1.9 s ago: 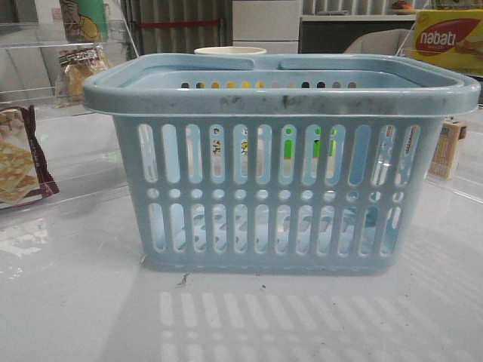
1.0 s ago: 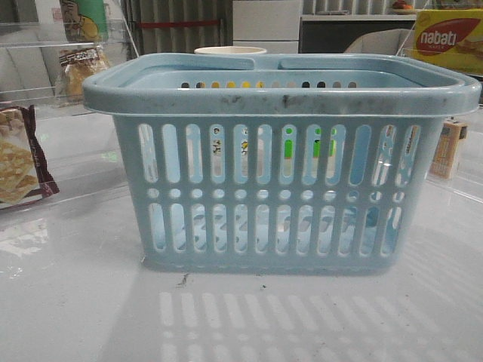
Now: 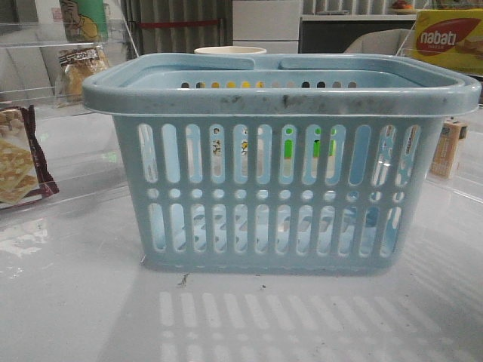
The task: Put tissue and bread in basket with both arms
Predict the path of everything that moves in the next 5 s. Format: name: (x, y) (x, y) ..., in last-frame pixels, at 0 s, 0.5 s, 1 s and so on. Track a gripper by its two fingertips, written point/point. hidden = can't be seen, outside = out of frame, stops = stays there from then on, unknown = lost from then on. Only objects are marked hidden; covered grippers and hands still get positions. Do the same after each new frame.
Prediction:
black tissue pack: hidden hidden hidden hidden hidden hidden hidden hidden (320, 118) (342, 222) (342, 222)

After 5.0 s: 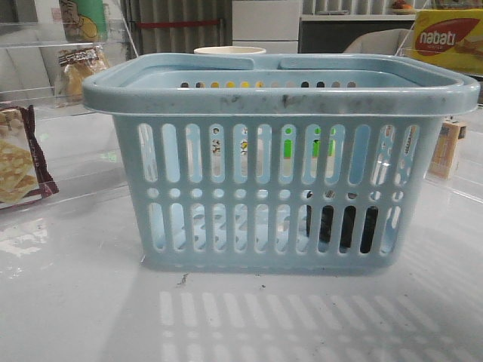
bread in clear wrapper: (83, 74) (83, 74) (83, 74) (83, 74) (83, 74) (84, 61) (79, 24) (114, 55) (163, 119) (213, 182) (225, 197)
left gripper: outside outside outside (16, 1)/(69, 15) (37, 54)/(95, 54) (54, 53)/(91, 50) outside outside outside (226, 157)/(246, 154) outside

